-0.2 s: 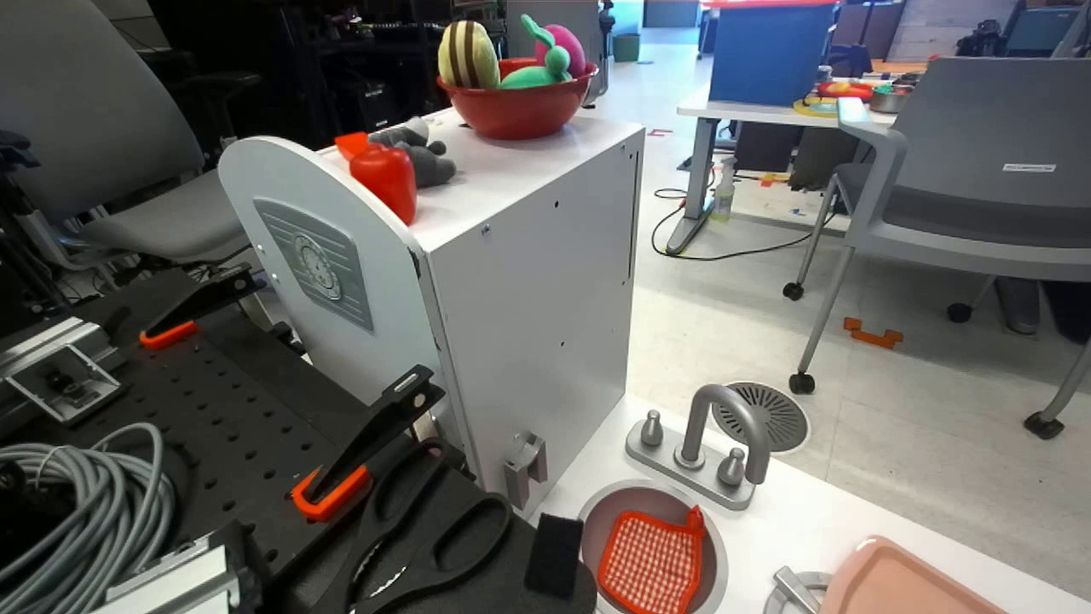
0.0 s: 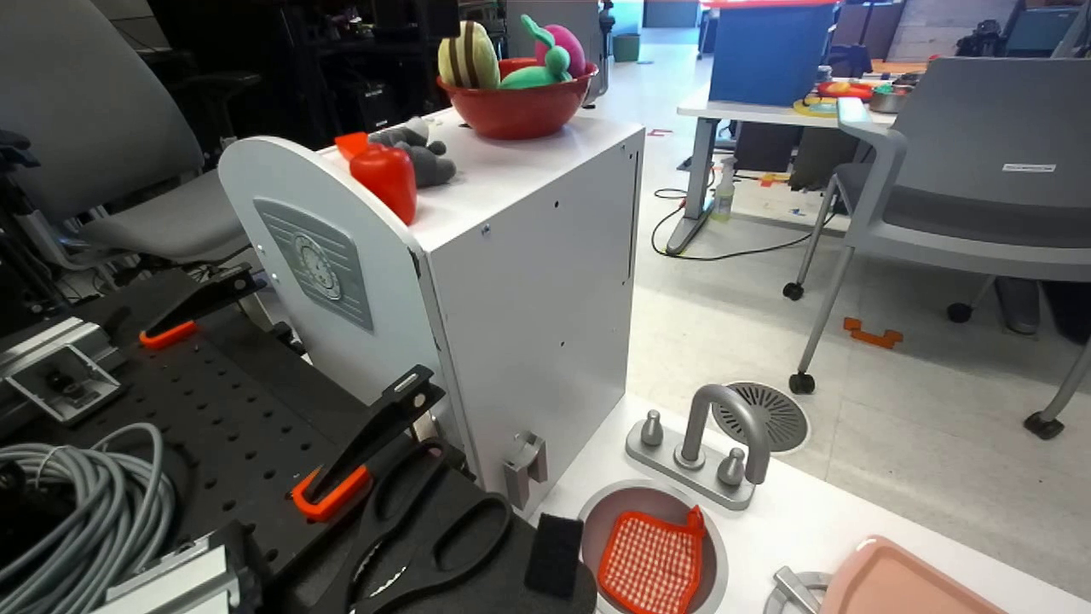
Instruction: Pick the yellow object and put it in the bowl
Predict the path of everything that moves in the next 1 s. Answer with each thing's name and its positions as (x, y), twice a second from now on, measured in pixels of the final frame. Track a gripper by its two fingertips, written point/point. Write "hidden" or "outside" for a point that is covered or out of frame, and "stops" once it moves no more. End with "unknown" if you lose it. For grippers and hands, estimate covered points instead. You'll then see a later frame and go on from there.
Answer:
black robot gripper: (445, 34)/(378, 22) (440, 53)/(373, 41) (436, 56)/(370, 44)

